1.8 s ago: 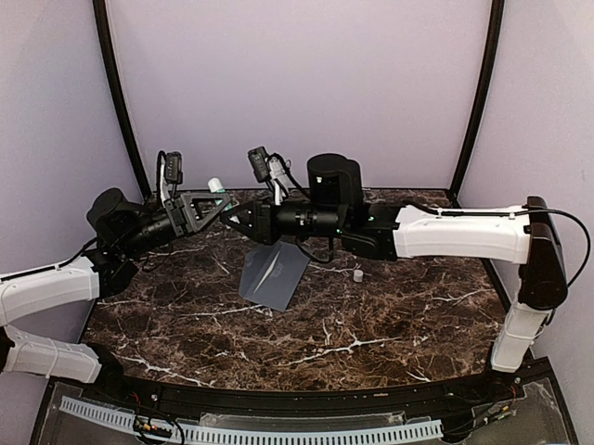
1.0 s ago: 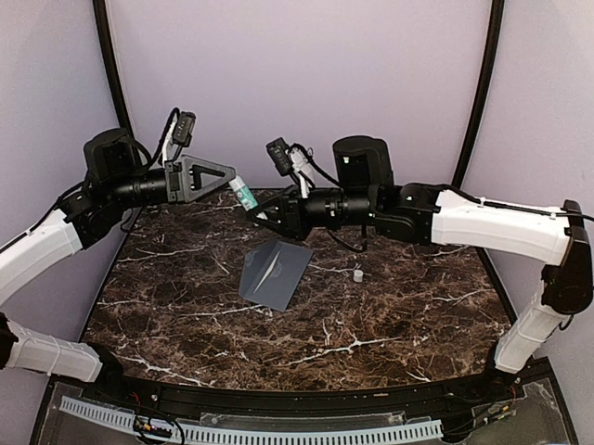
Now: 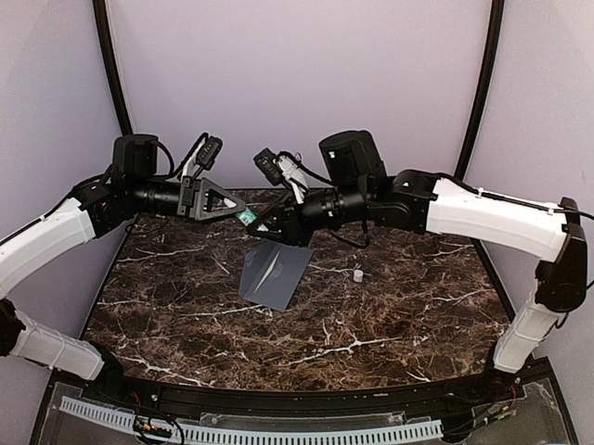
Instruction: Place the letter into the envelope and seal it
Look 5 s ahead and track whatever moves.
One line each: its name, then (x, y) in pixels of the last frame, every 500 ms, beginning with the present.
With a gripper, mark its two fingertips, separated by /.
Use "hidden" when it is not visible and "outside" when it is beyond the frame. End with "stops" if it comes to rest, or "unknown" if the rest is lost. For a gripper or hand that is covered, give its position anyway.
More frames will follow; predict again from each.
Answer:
white and green glue stick: (246, 216) (246, 218) (247, 218) (248, 219) (243, 205) (228, 171) (225, 168) (224, 169) (219, 165) (219, 167) (222, 163)
robot's left gripper: (244, 209)/(244, 206) (244, 209)/(244, 207) (244, 211)/(245, 209) (245, 213)/(245, 211) (239, 198)/(240, 196) (221, 160)/(219, 159) (220, 160)/(218, 159) (220, 161)/(217, 160) (217, 160)/(213, 160) (216, 162)/(212, 165) (217, 158)/(215, 157)
robot's right gripper: (249, 230)/(253, 225) (250, 232)/(254, 227) (251, 231)/(255, 226) (248, 228)/(258, 218) (258, 224)/(280, 207) (249, 187)/(262, 184) (245, 173)/(252, 169) (242, 176)/(246, 174) (243, 169)/(244, 169) (242, 167)/(242, 171) (251, 170)/(261, 176)

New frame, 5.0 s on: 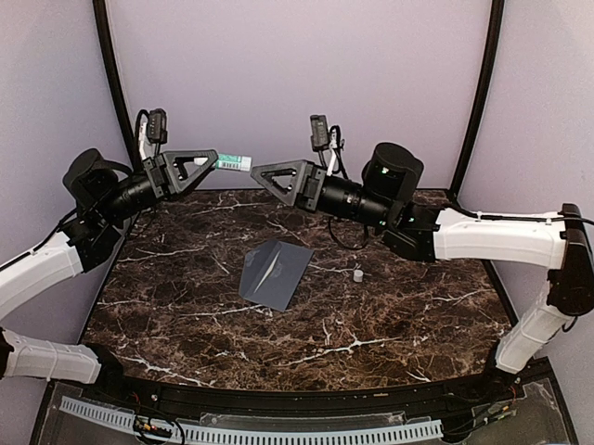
white and green glue stick: (223, 162) (227, 165) (227, 168) (228, 172) (229, 172) (238, 174) (278, 173) (317, 192) (330, 203) (330, 210) (326, 217)
robot's left gripper: (218, 157)/(216, 155) (223, 161)/(220, 158) (223, 163)/(220, 161) (224, 167)/(221, 165) (224, 166)/(220, 164) (230, 178)/(223, 171) (215, 184)/(223, 178) (227, 231)/(249, 225) (230, 262)/(254, 256) (238, 268)/(260, 263) (246, 268)/(255, 266)
robot's right gripper: (253, 172)/(264, 176) (244, 176)/(255, 175) (235, 171)/(241, 170) (231, 169)/(234, 168) (231, 170)/(233, 170) (243, 173)/(246, 173) (294, 166)/(299, 166) (329, 194)/(335, 194) (327, 203)/(332, 203) (332, 206)/(336, 206) (326, 214)/(331, 214)

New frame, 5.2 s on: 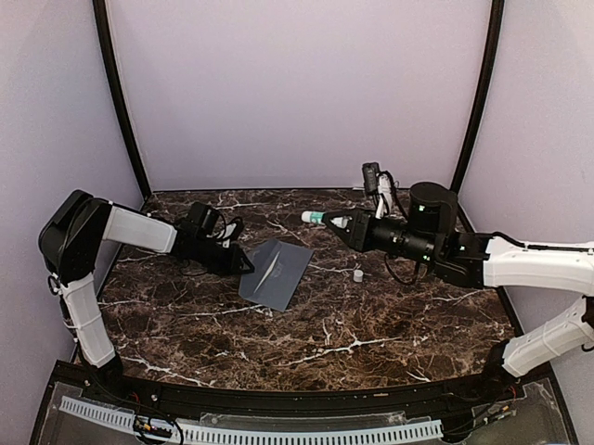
white and green glue stick: (324, 220) (326, 229) (321, 255) (316, 278) (310, 286) (308, 288) (307, 290) (306, 291) (305, 293) (301, 297) (298, 299)
grey envelope: (275, 273) (277, 277) (290, 298) (289, 301) (289, 301) (288, 302) stops
robot's left gripper: (247, 271)/(253, 270) (252, 273)/(253, 273) (264, 286)/(265, 286) (265, 289)/(265, 289) stops
robot's right gripper: (325, 217)/(330, 217) (326, 226)/(331, 226) (321, 253)/(326, 252) (314, 281)/(321, 280) (307, 282)/(313, 281) (306, 286)/(312, 286) (305, 285)/(311, 284) (304, 288)/(311, 287) (303, 292)/(309, 291) (299, 298)/(305, 297) (294, 300)/(300, 299)

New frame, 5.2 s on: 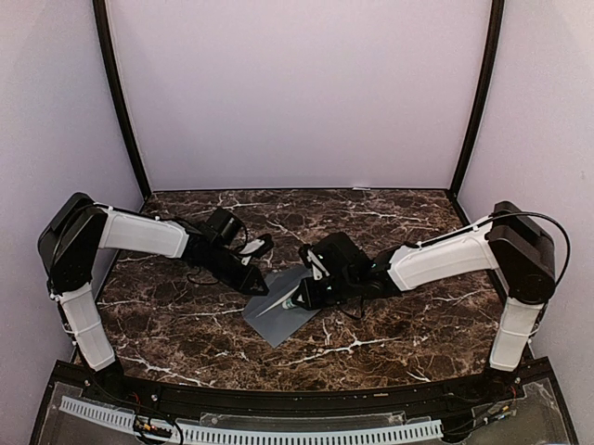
white and green glue stick: (296, 300) (297, 292) (302, 287) (309, 281) (310, 284) (309, 288) (299, 296) (297, 296) (308, 288) (306, 290) (297, 298)
robot's left gripper: (263, 291)/(267, 293) (248, 256)/(264, 264) (256, 297)/(267, 302) (258, 311)/(270, 316) stops
robot's right gripper: (294, 300)/(300, 299) (295, 292)/(302, 291) (300, 285)/(307, 285) (309, 279)/(315, 279) (308, 283)/(315, 283) (307, 289)/(313, 289) (298, 298)/(304, 299) (296, 297)/(302, 297) (307, 289)/(314, 290) (307, 291)/(314, 291) (291, 305)/(298, 305)

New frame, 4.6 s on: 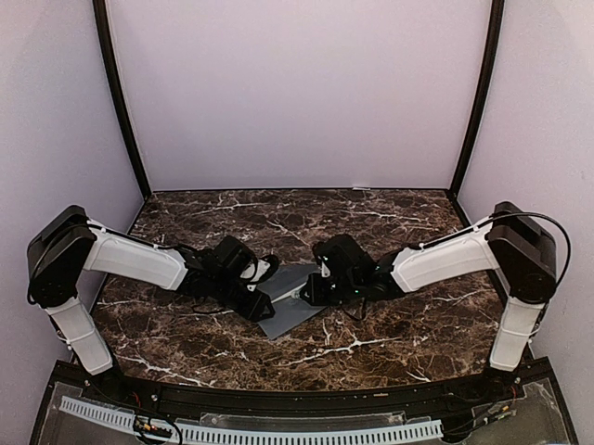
white and green glue stick: (304, 292) (294, 300) (294, 300) (294, 300) (296, 300) (311, 291) (302, 295) (300, 295) (304, 294) (299, 299) (306, 296)
robot's right gripper: (302, 295)/(308, 296) (293, 304)/(299, 304) (306, 293)/(313, 293) (305, 295)/(311, 296) (294, 304)/(301, 304) (309, 294)/(316, 294) (299, 301)/(306, 300) (295, 301)/(301, 300) (312, 291)/(319, 291) (300, 303)/(307, 303) (300, 303)/(306, 302)

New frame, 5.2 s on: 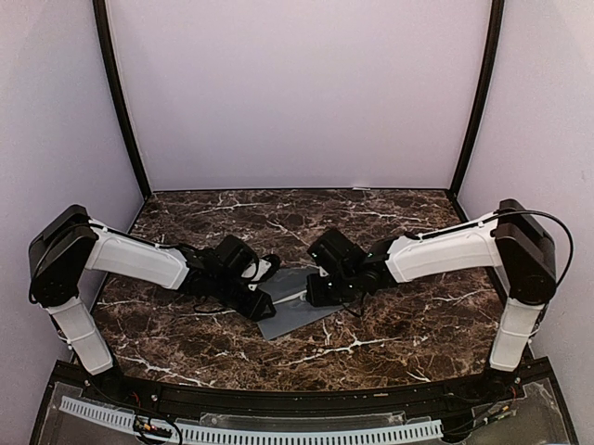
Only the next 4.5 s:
white and green glue stick: (311, 293) (303, 298) (303, 297) (306, 295) (300, 296) (297, 296) (299, 296) (295, 300) (306, 295) (305, 297)
robot's right gripper: (309, 297)/(316, 297) (298, 305)/(305, 304) (300, 301)/(307, 301) (309, 298)/(316, 297) (292, 302)/(299, 301) (300, 296)/(307, 296) (307, 293)/(314, 293) (290, 308)/(297, 307) (306, 299)/(313, 298) (307, 300)/(314, 299)

